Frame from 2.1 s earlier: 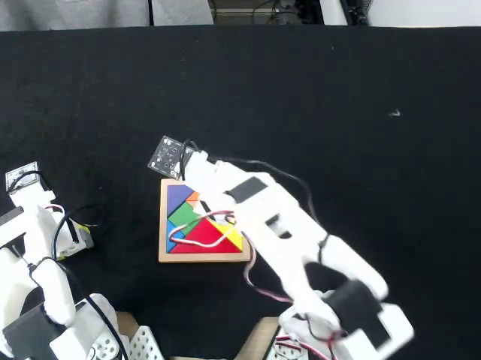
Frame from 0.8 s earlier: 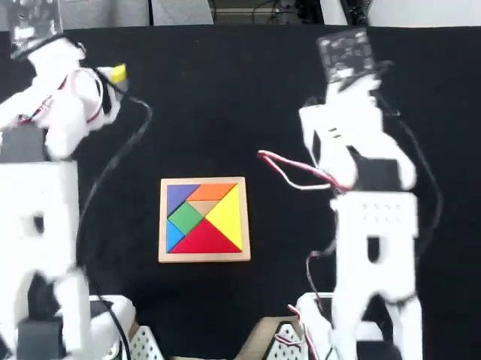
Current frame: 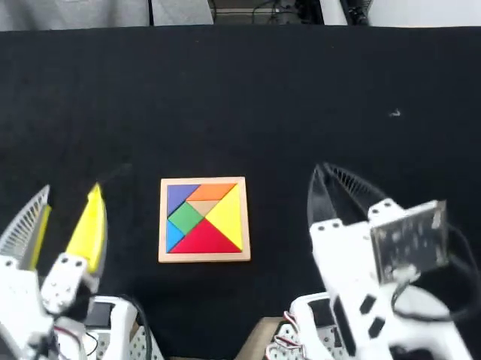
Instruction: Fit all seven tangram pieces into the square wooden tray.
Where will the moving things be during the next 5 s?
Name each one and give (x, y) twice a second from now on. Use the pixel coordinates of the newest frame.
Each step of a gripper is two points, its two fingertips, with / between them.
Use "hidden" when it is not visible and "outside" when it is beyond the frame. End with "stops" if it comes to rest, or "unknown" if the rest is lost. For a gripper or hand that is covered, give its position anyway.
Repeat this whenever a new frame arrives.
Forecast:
left gripper: (49, 185)/(98, 182) (53, 229)/(101, 227) (70, 193)/(109, 190) (94, 185)/(126, 179) (113, 231)/(143, 223) (111, 259)/(128, 254) stops
right gripper: (318, 164)/(325, 163) (320, 188)/(326, 186) (305, 159)/(312, 157) (293, 168)/(299, 167) (284, 213)/(290, 211) (293, 247)/(299, 246) (295, 250)/(301, 249) (305, 250)/(311, 249) stops

